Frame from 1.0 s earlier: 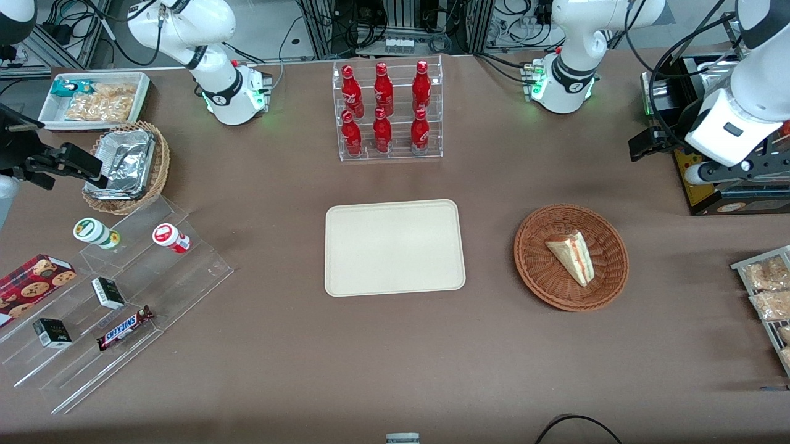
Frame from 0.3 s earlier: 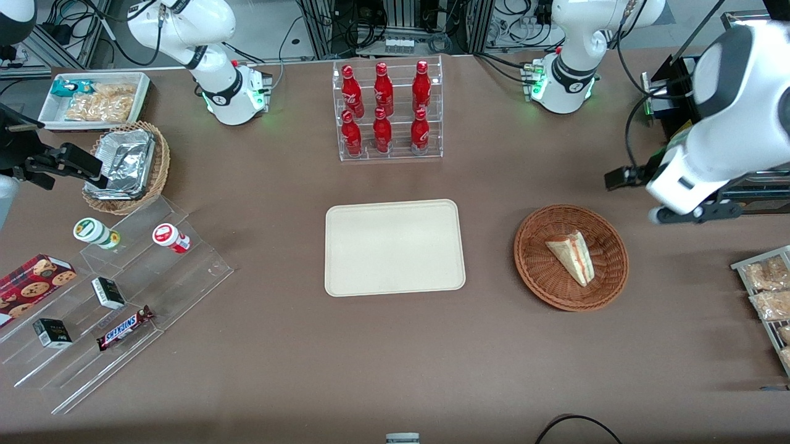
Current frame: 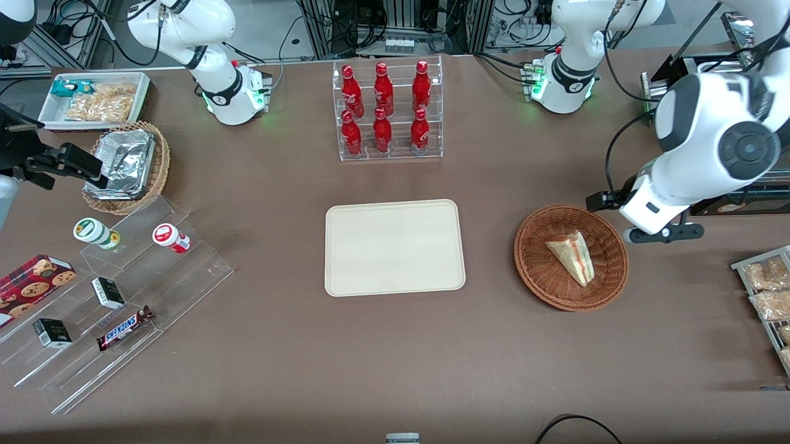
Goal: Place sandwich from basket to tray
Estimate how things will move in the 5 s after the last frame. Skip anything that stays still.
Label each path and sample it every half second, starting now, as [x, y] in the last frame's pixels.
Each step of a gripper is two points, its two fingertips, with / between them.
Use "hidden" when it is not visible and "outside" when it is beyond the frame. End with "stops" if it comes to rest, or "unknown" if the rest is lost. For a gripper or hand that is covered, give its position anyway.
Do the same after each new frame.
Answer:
wedge sandwich: [571, 257] [571, 257] [571, 257] [571, 257] [572, 257] [566, 261] [520, 260] [473, 259] [436, 258] [412, 255] [396, 254]
gripper: [593, 207]/[635, 203] [578, 226]/[614, 220] [567, 241]/[597, 225] [562, 254]/[585, 233] [562, 254]/[578, 239] [569, 250]/[576, 245] [545, 237]/[551, 236] [478, 237]/[484, 236] [427, 240]/[432, 239] [403, 241]/[408, 240] [388, 238]/[393, 237]

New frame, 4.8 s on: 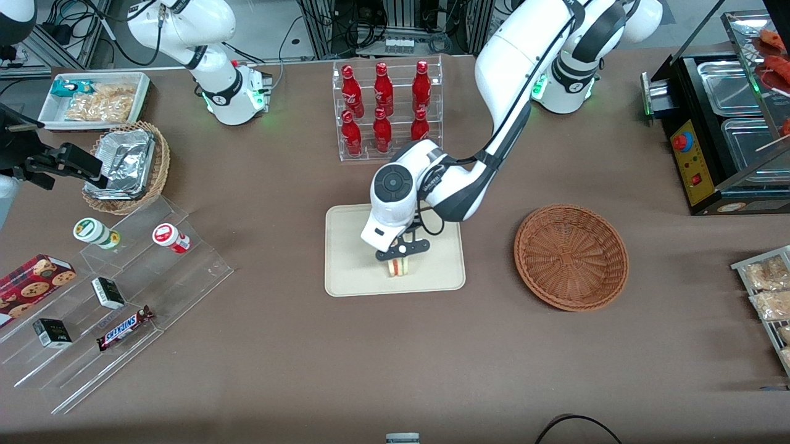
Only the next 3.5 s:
gripper: [393, 237]/[398, 236] [386, 239]/[392, 238] [370, 241]/[398, 234] [402, 241]/[436, 230] [456, 247]/[492, 234] [516, 230]/[556, 223] [566, 205]/[609, 202] [595, 188]/[640, 188]

